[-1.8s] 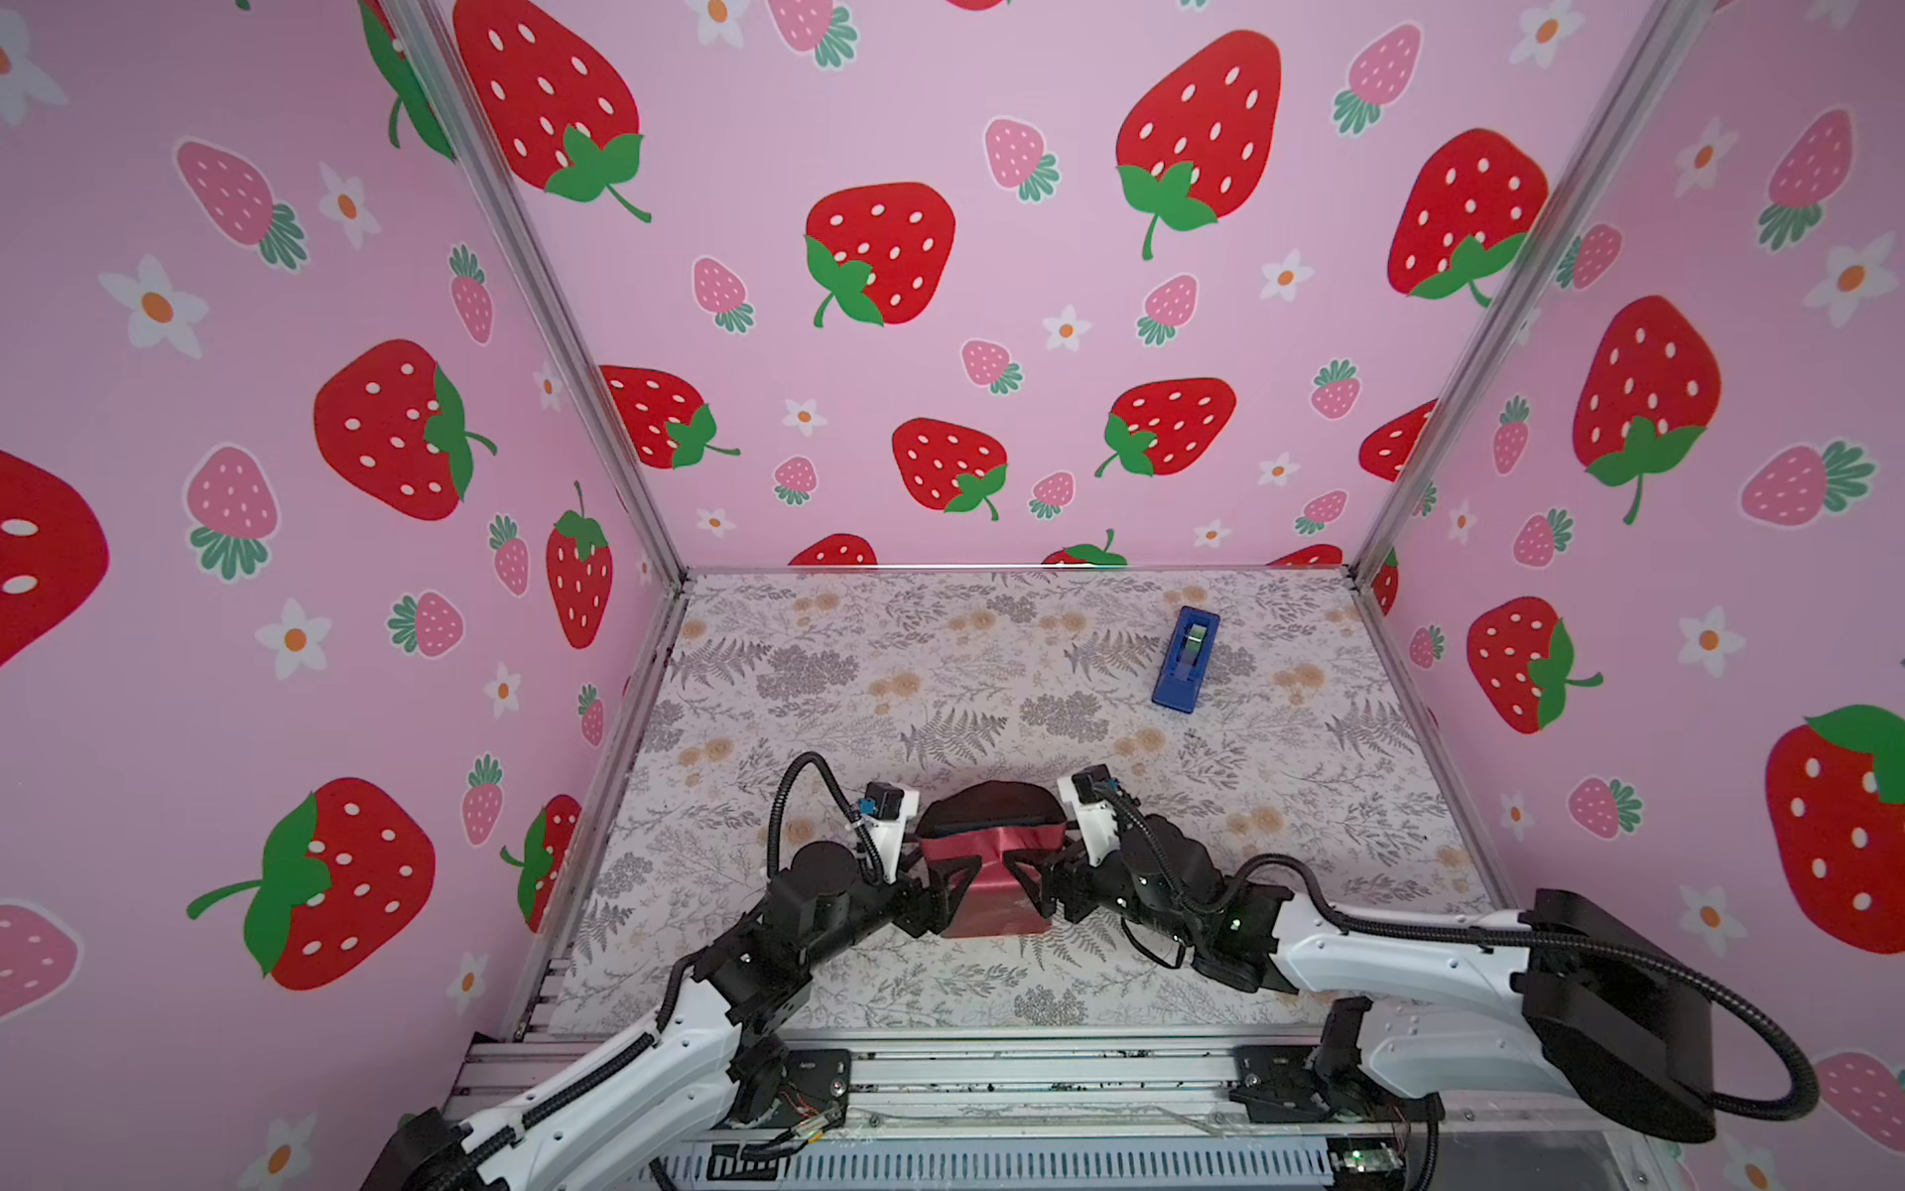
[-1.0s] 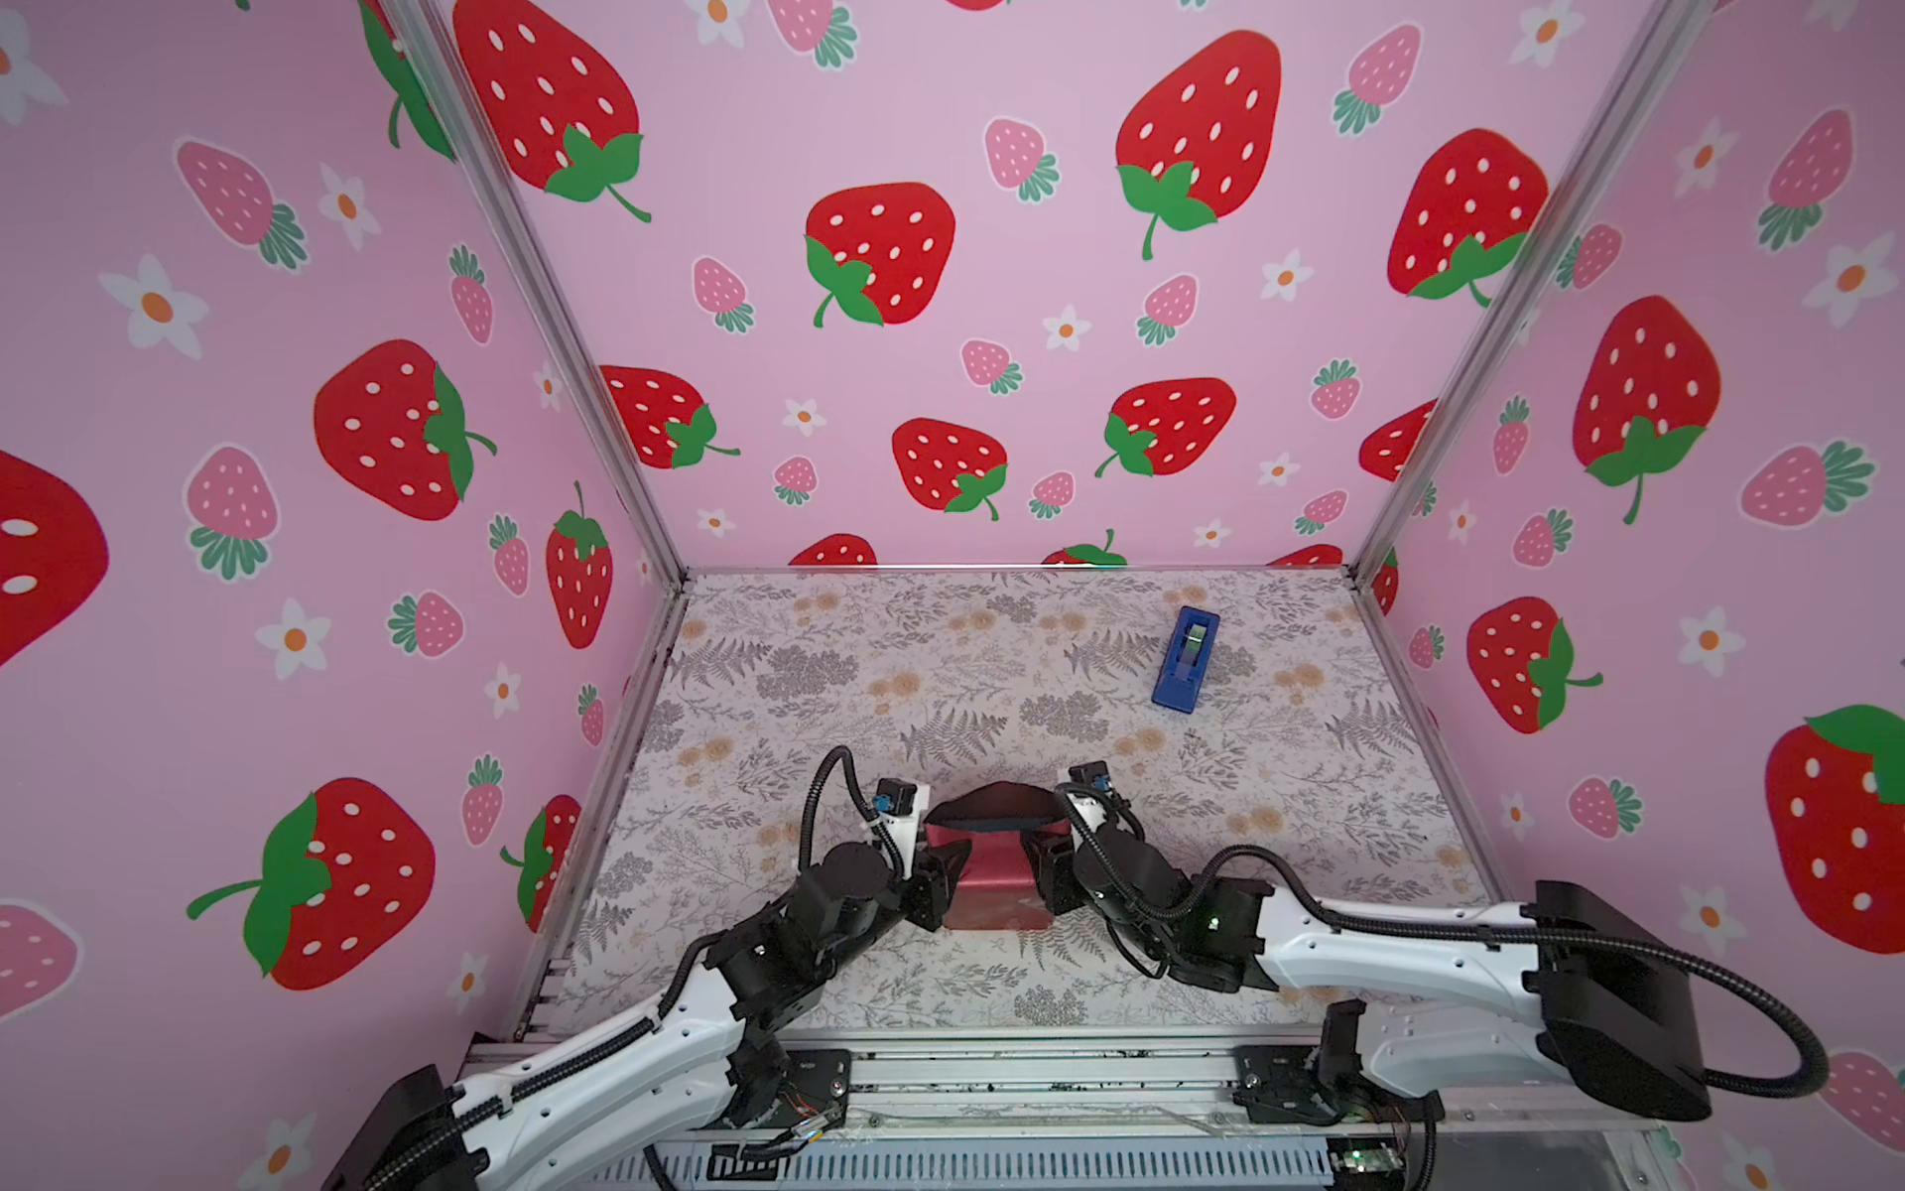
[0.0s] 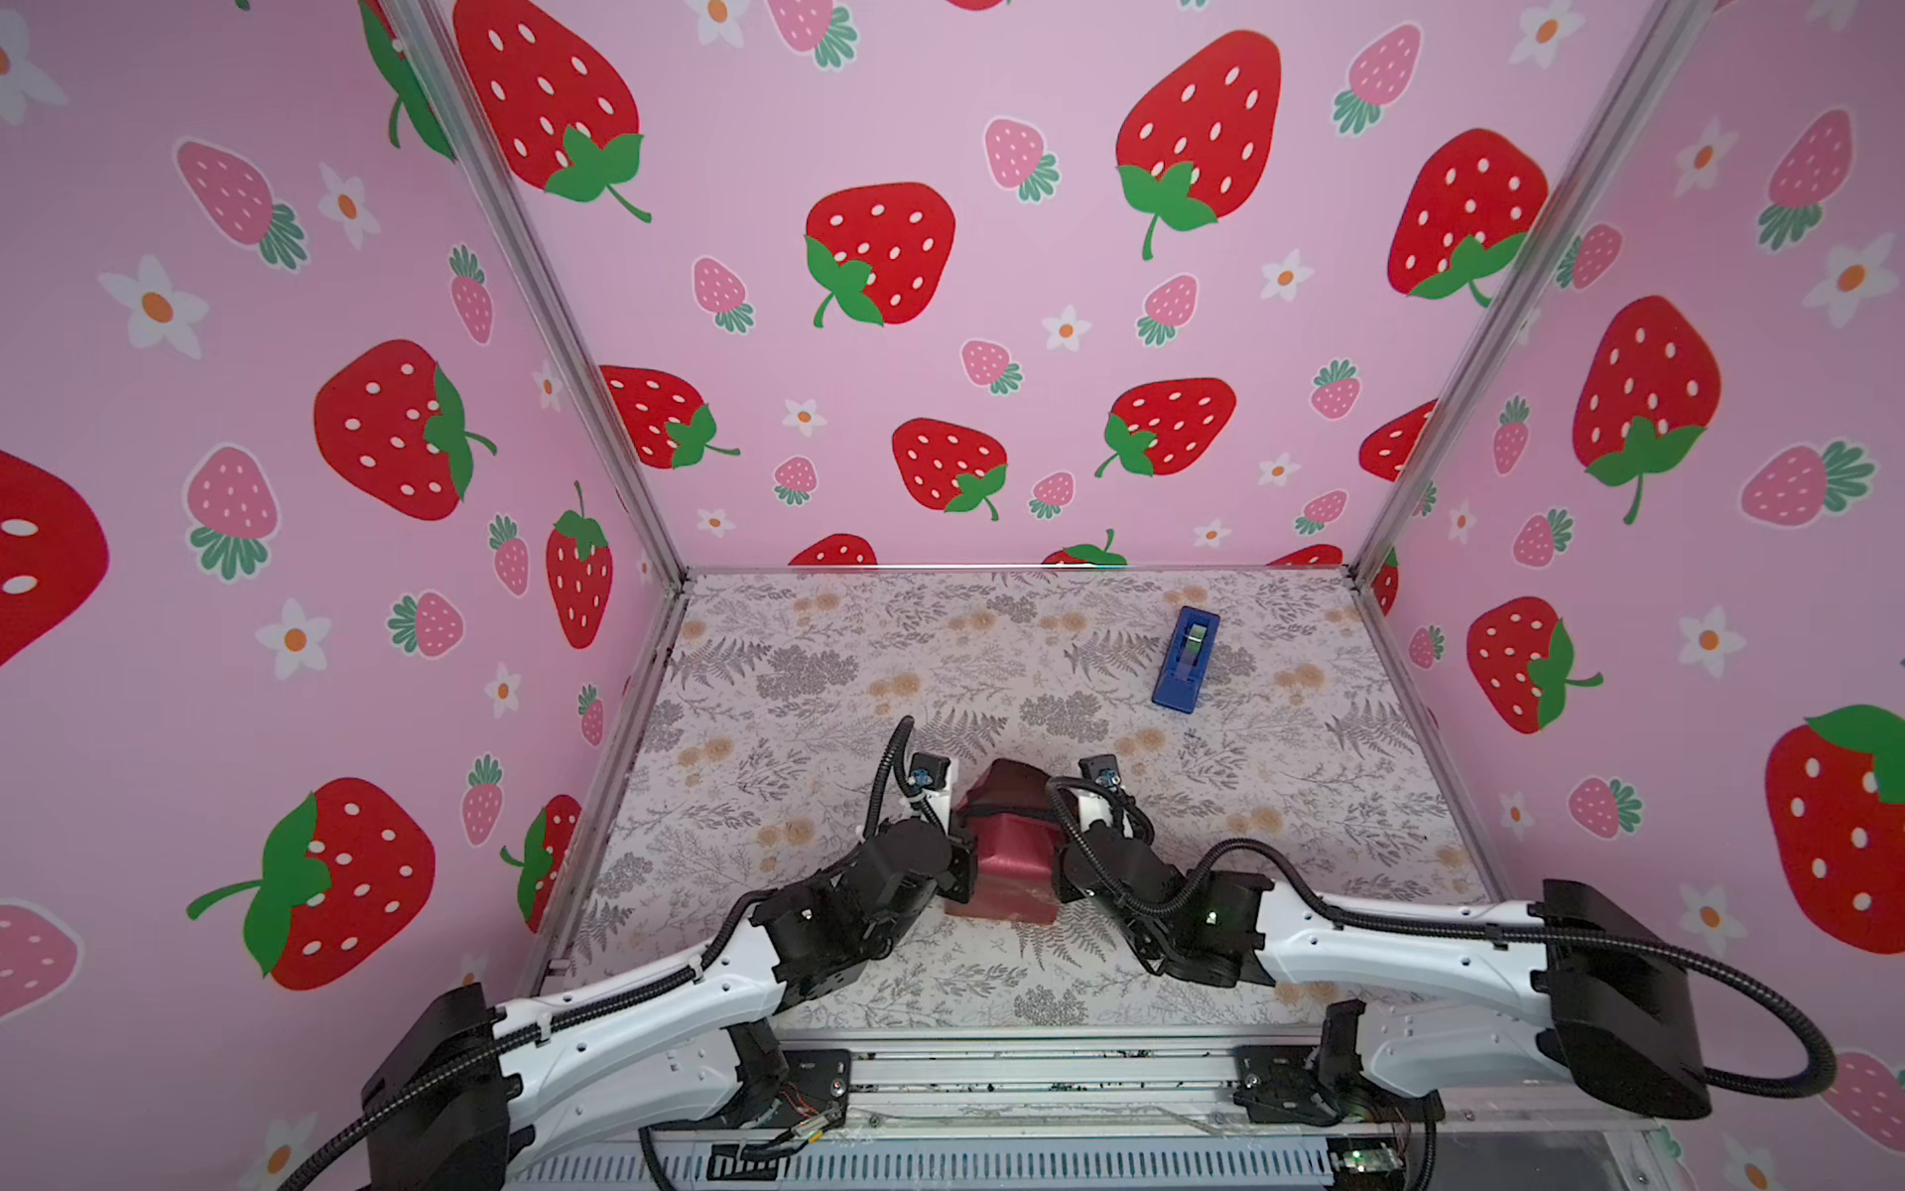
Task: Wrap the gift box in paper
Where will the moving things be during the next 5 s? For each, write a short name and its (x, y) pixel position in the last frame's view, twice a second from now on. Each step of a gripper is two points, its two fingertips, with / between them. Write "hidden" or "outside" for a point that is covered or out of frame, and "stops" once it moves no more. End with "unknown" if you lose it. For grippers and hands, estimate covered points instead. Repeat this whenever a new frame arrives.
red paper-wrapped gift box: (1009, 849) (1029, 798) stops
robot's left gripper: (966, 811)/(968, 812) (985, 769)/(986, 769) (964, 775)/(974, 778) (939, 764)/(974, 769) (946, 774)/(992, 779) (966, 773)/(989, 776) stops
robot's right gripper: (1062, 816)/(1062, 816) (1069, 745)/(1069, 745) (1064, 753)/(1070, 752) (1050, 749)/(1094, 747) (1046, 770)/(1083, 772) (1062, 763)/(1068, 763) (1071, 758)/(1071, 758) (1069, 754)/(1069, 754) (1072, 744)/(1103, 744) (1015, 777)/(1026, 776) (1016, 797)/(1021, 796)

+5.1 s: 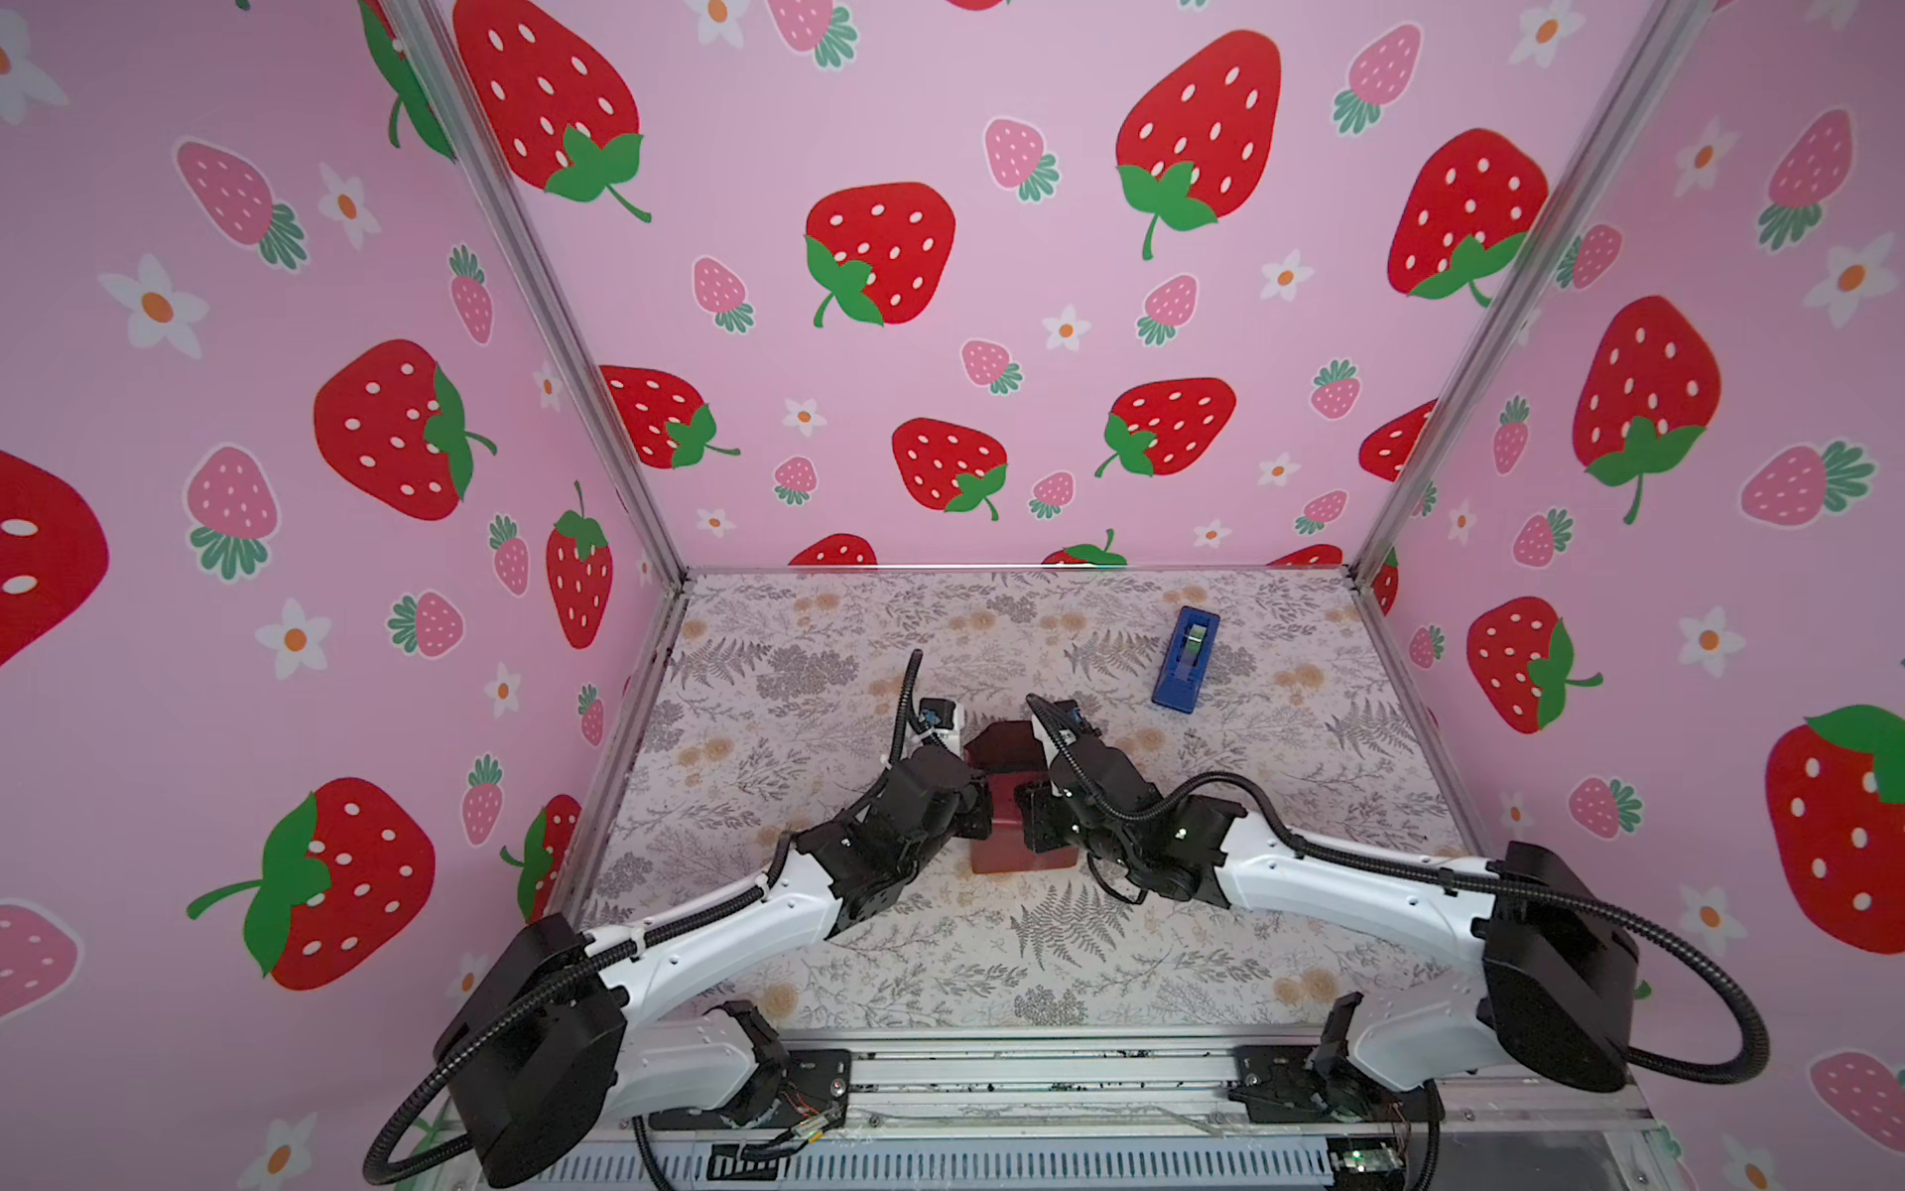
robot's left gripper: (974, 767)/(982, 768) (957, 756)/(988, 761) (894, 763)/(926, 756) (939, 788)/(967, 783) (940, 780)/(966, 776) (943, 779)/(966, 776) (945, 775)/(966, 772) stops

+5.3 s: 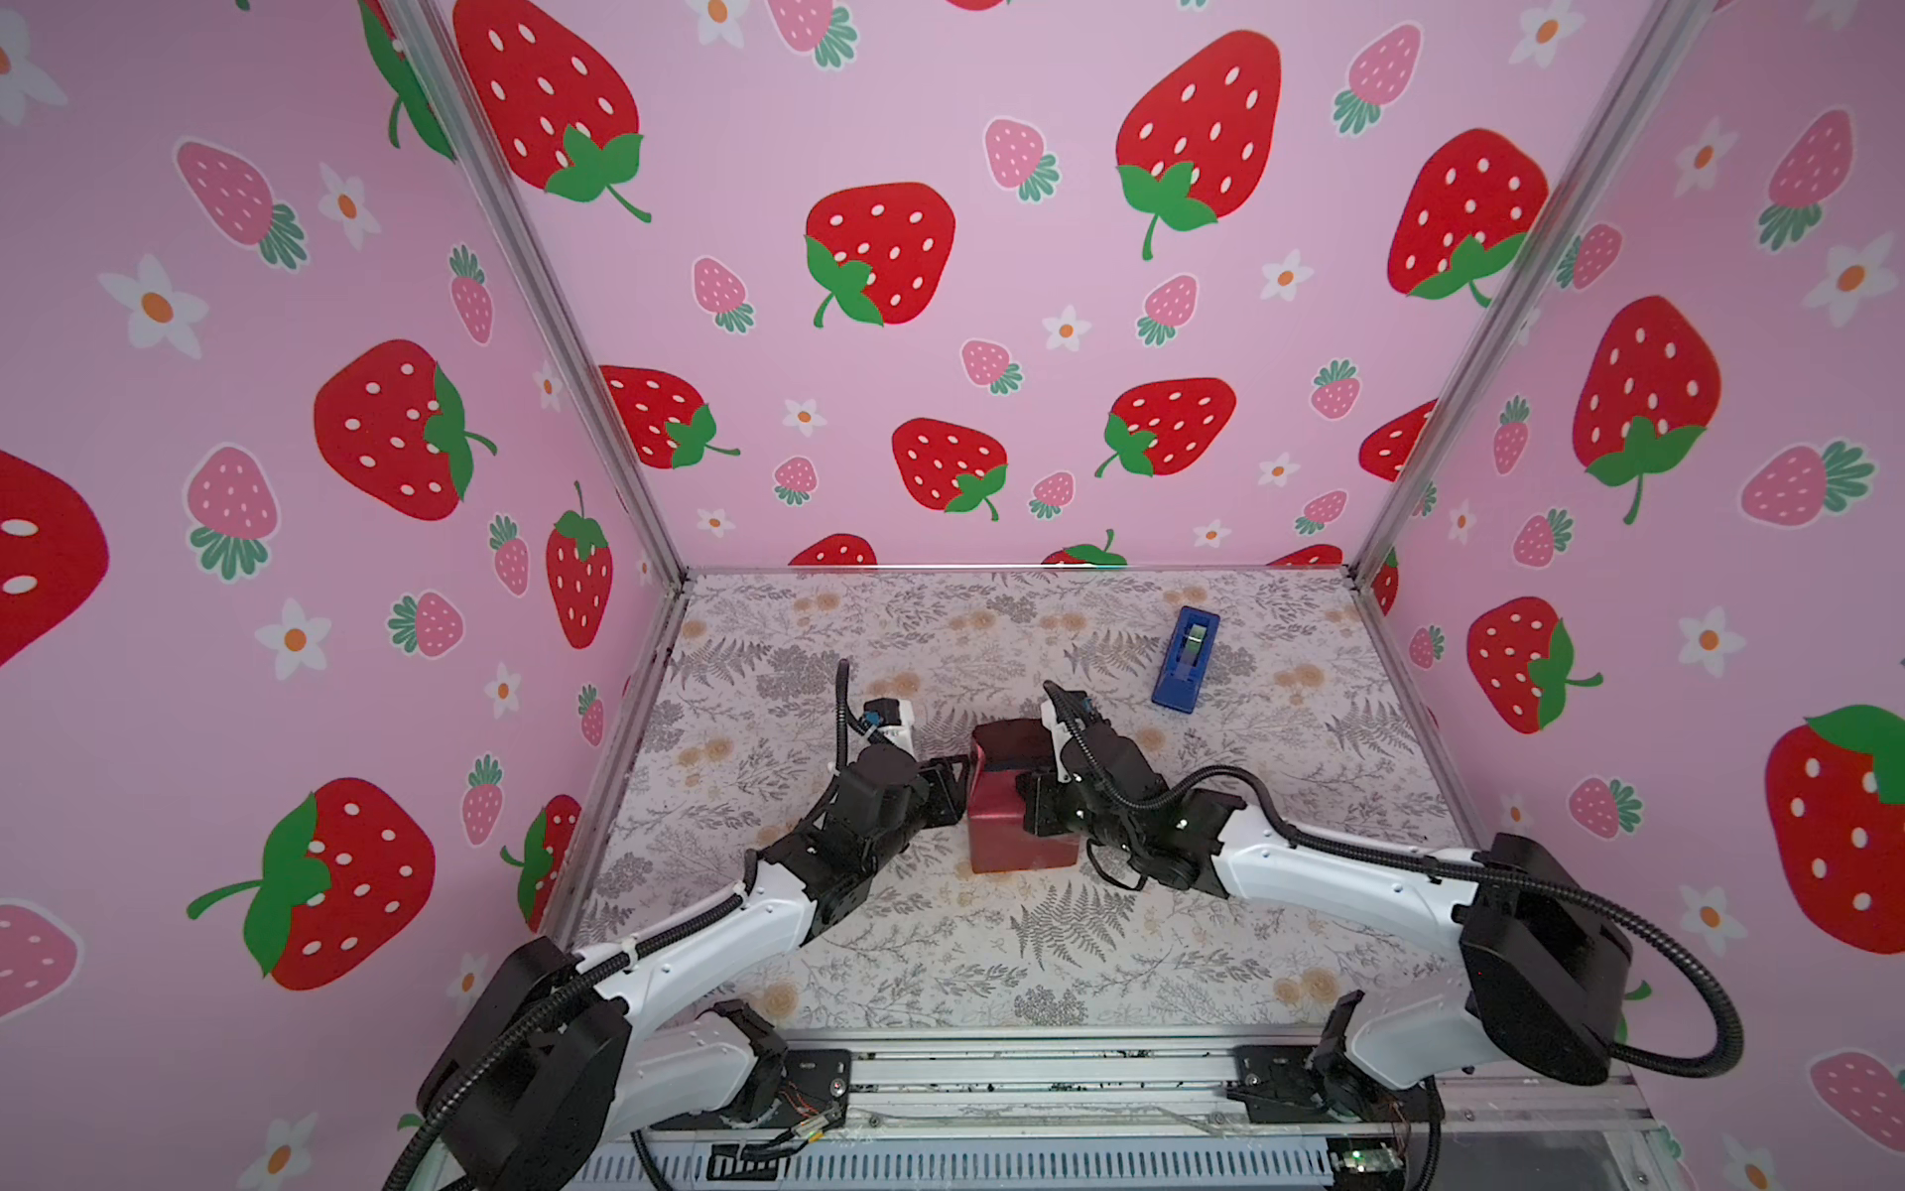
robot's right gripper: (1017, 784)/(1018, 784) (1017, 784)/(1018, 784) (1017, 785)/(1018, 785) (1017, 785)/(1018, 785) (1022, 787)/(1023, 787) (994, 774)/(995, 774) (1011, 783)/(1011, 783) (1011, 782)/(1013, 782) (1004, 758)/(1005, 758) (1046, 734)/(1048, 734) (1112, 764)/(1142, 769)

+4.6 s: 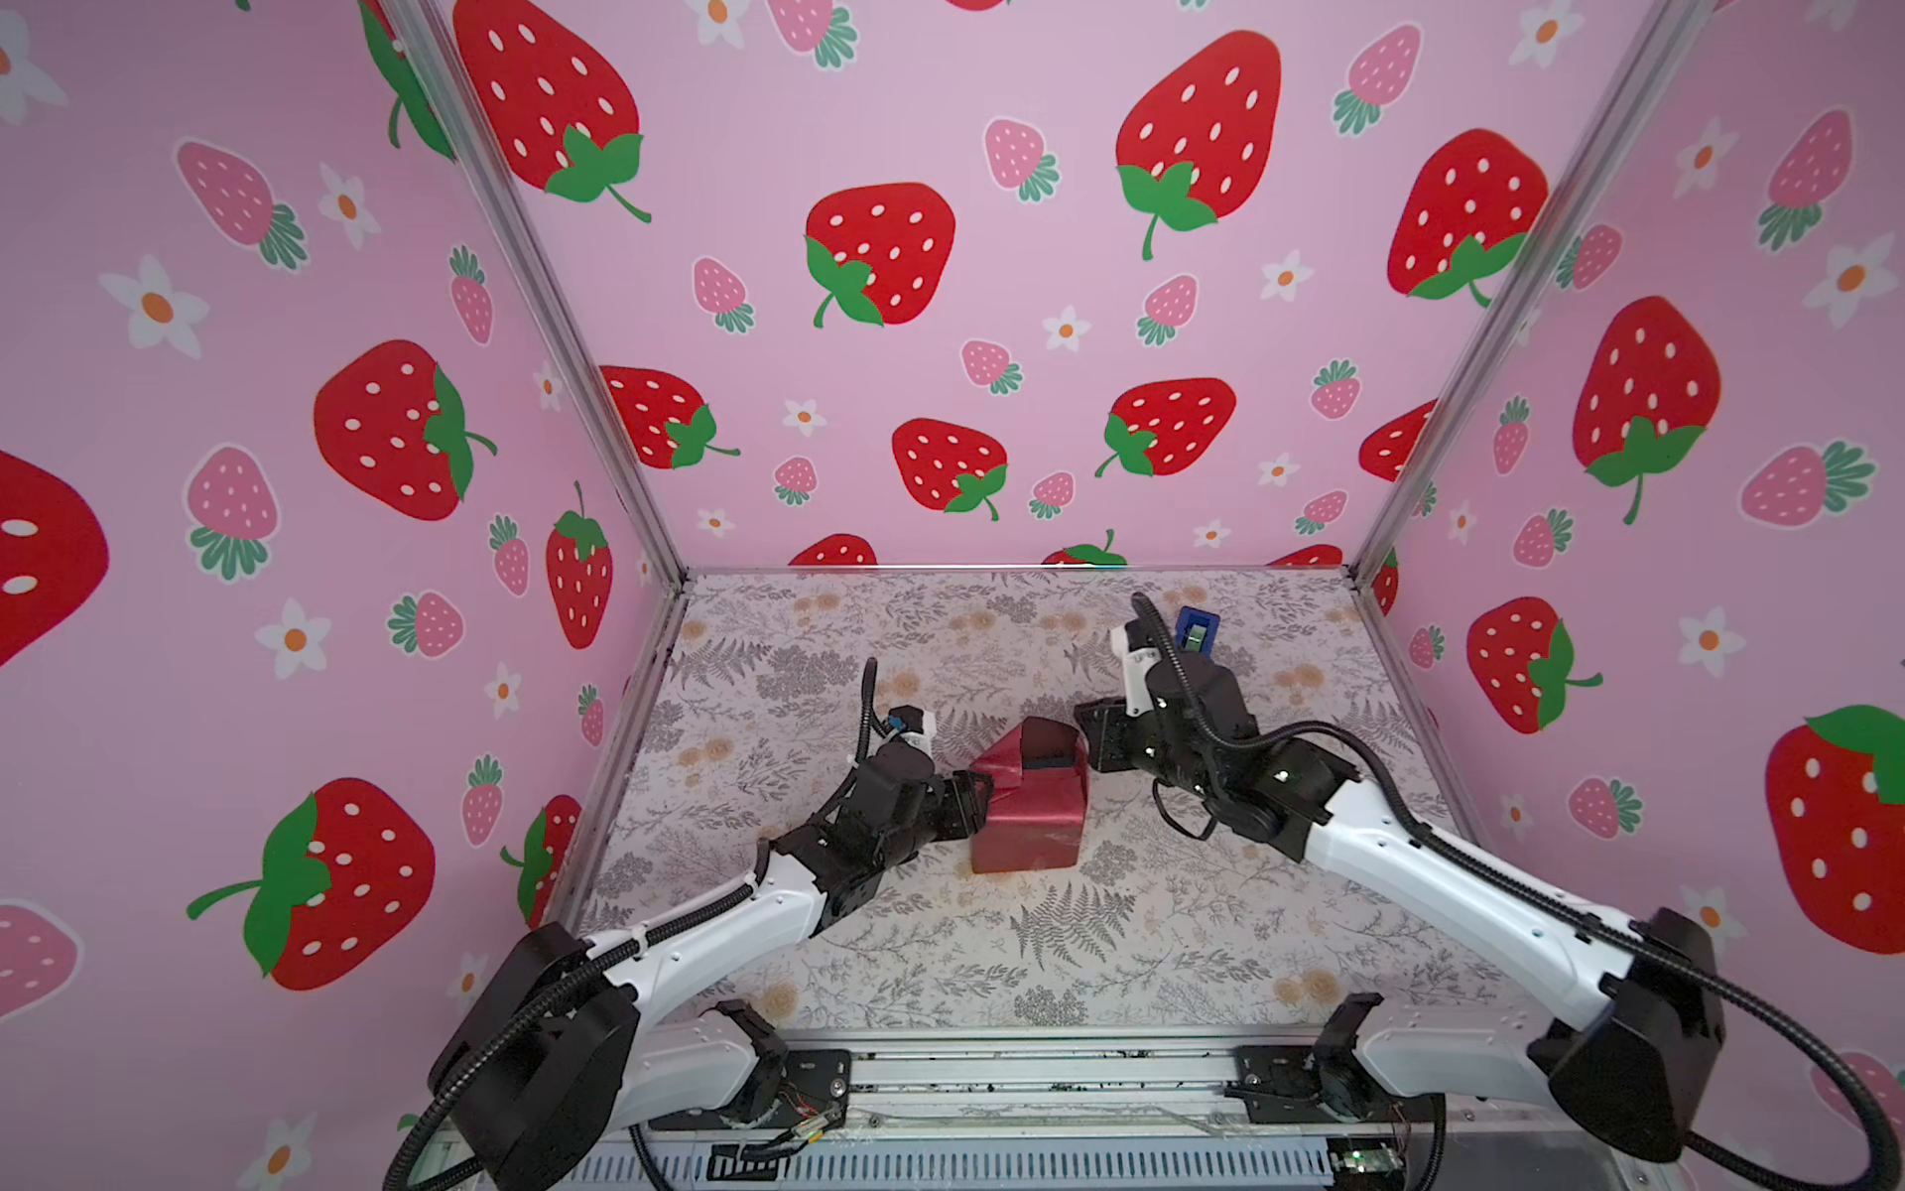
robot's right gripper: (1076, 709)/(1082, 709) (1104, 780)/(1134, 785) (1073, 765)/(1101, 770) (1066, 761)/(1097, 768) (1053, 757)/(1092, 761) (1037, 759)/(1085, 758) (1036, 760)/(1084, 757) (1042, 773)/(1081, 750) (1053, 753)/(1078, 728) (1023, 762)/(1032, 739) (1017, 760)/(1019, 752)

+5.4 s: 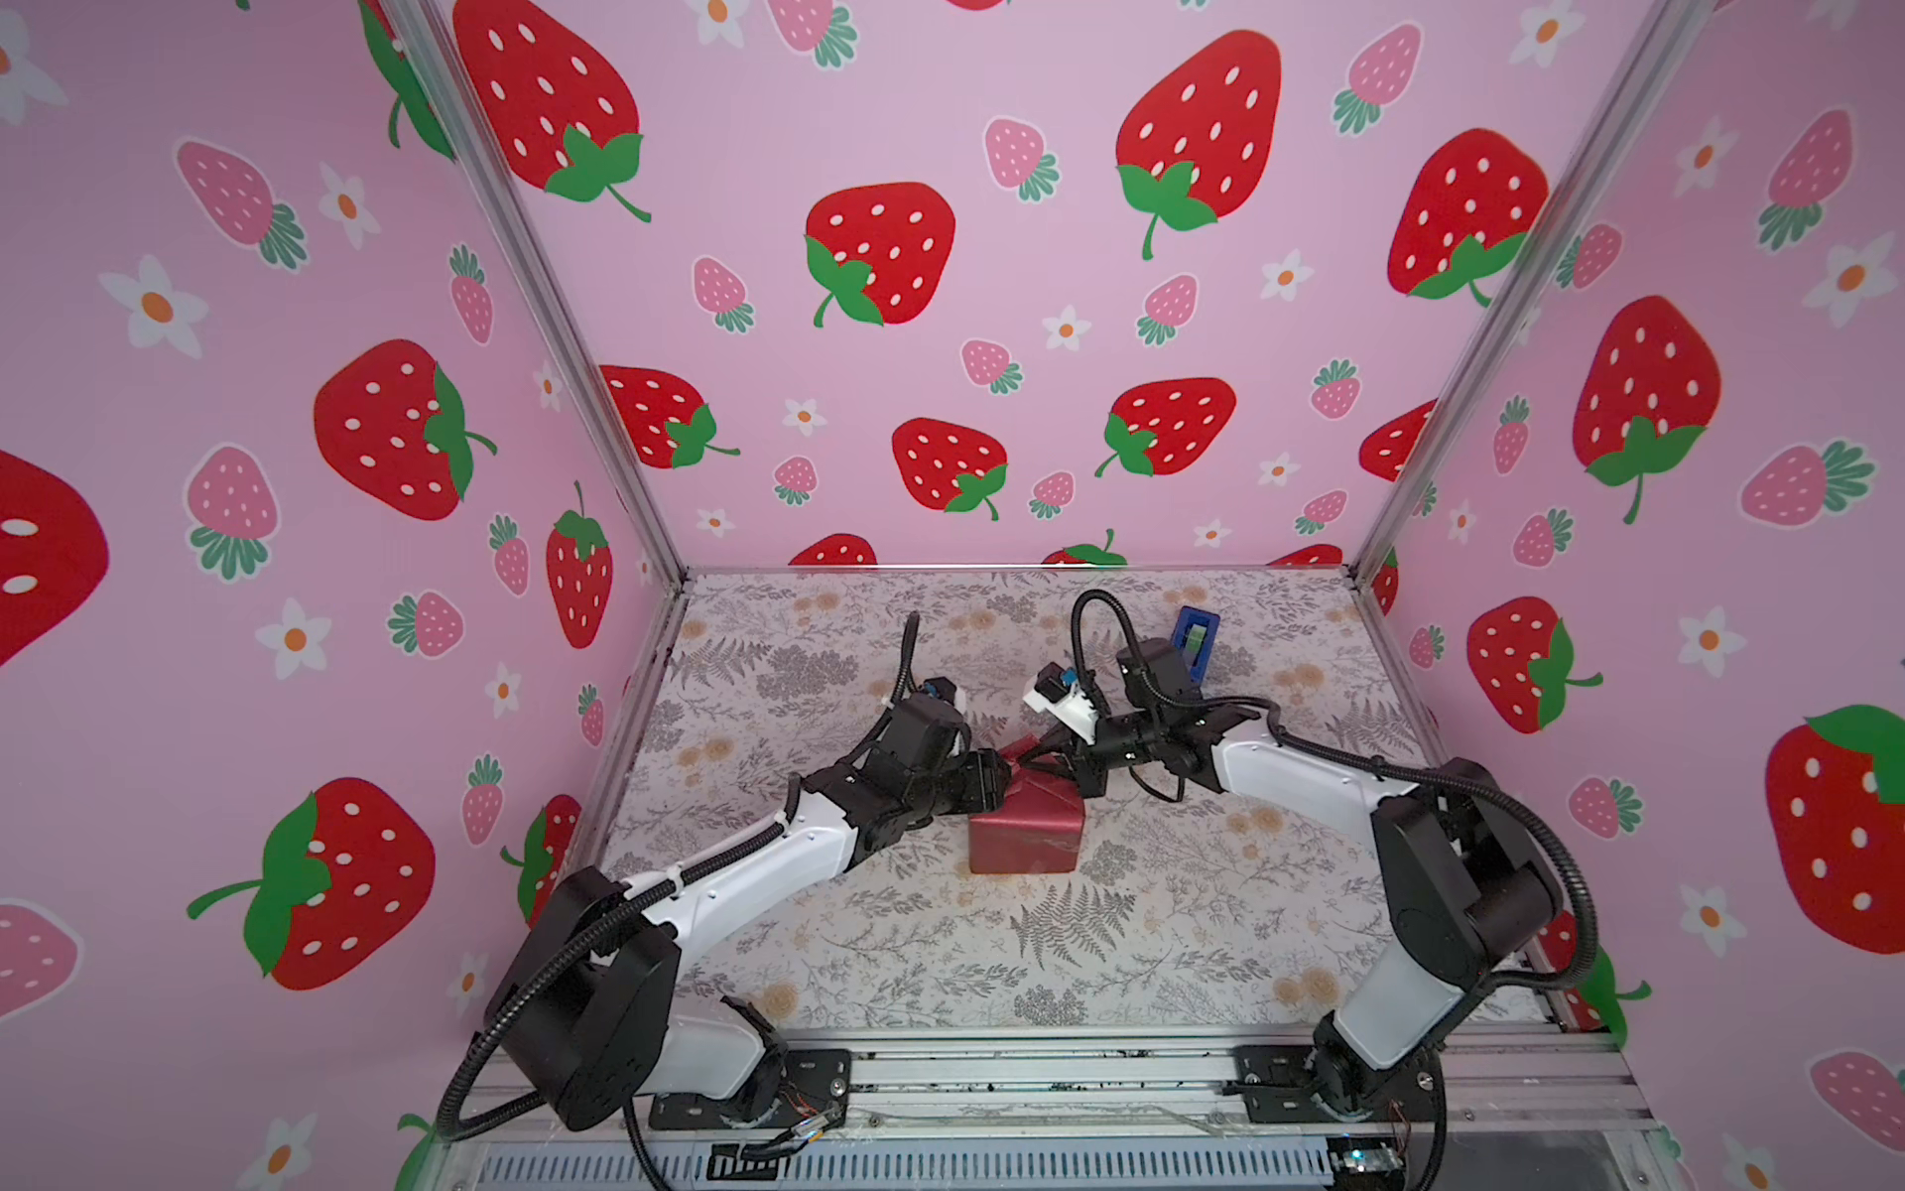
red paper-wrapped gift box: (1024, 807) (1052, 805) stops
robot's left gripper: (967, 774)/(1007, 772) (945, 773)/(989, 773) (995, 797)/(1029, 794) (1001, 802)/(1033, 799) (999, 801)/(1031, 798) (987, 748)/(1023, 747) (1007, 760)/(1037, 762) (1008, 763)/(1036, 766) (1004, 733)/(1042, 736) (1023, 751)/(1056, 755) (1012, 758)/(1042, 760)
robot's right gripper: (1021, 759)/(1021, 759) (1074, 749)/(1074, 749) (1084, 758)/(1084, 758) (1066, 765)/(1076, 760) (1051, 776)/(1066, 768) (1036, 786)/(1062, 772) (1031, 795)/(1060, 776) (1022, 806)/(1048, 782) (1023, 809)/(1048, 785) (1023, 809)/(1047, 786) (1060, 773)/(1089, 759)

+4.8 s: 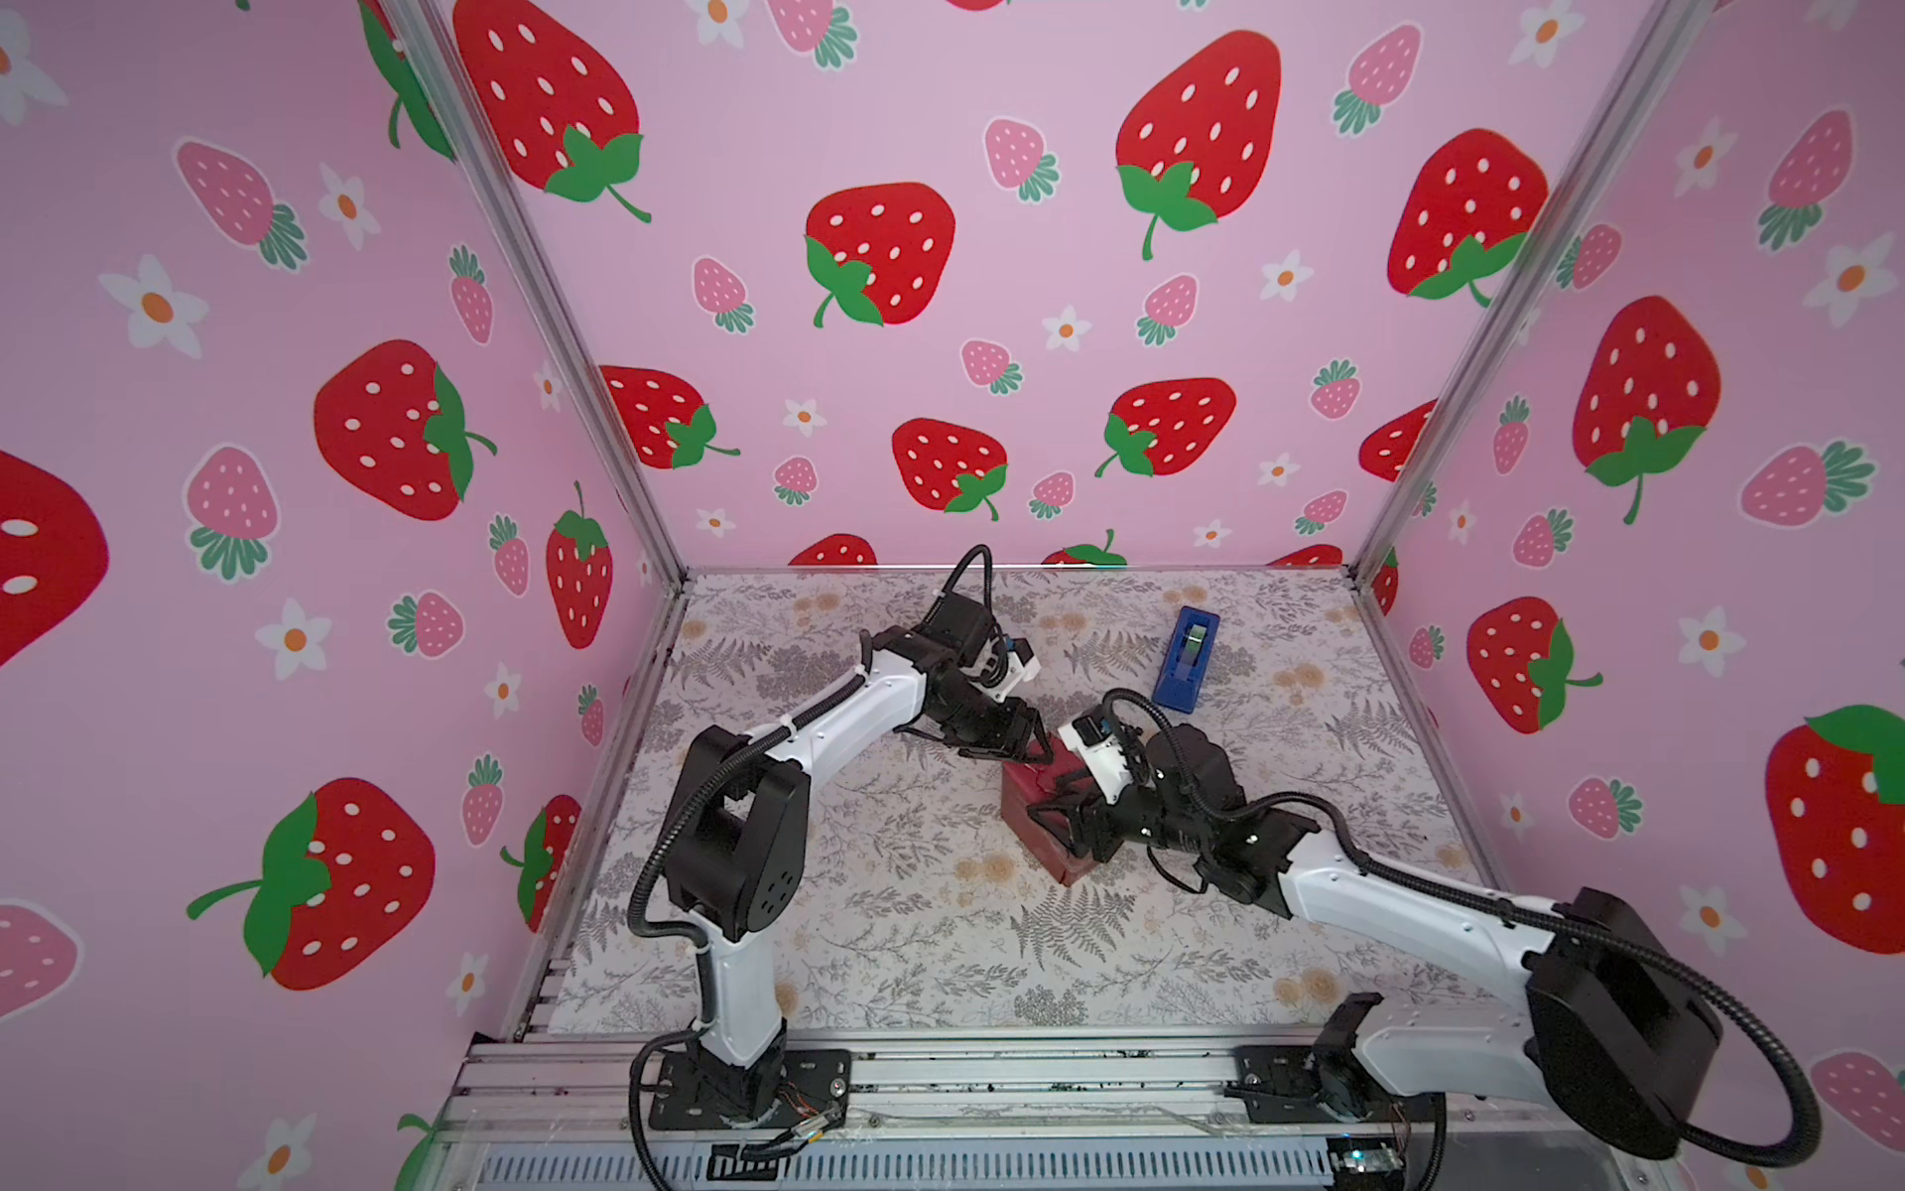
red paper-wrapped gift box: (1060, 810) (1057, 810) (1057, 810) (1052, 807) (1051, 804) (1051, 804) (1052, 805) (1054, 803) (1054, 790) (1040, 788) (1020, 791)
robot's right gripper: (1028, 808)/(1053, 786) (1088, 779)/(1117, 787) (1078, 786)/(1108, 826) (1081, 779)/(1113, 803) (1072, 771)/(1105, 771) (1071, 788)/(1106, 803) (1056, 788)/(1078, 842) (1064, 766)/(1074, 822) (1058, 770)/(1071, 812) (1060, 762)/(1083, 787) (1029, 763)/(1056, 768)

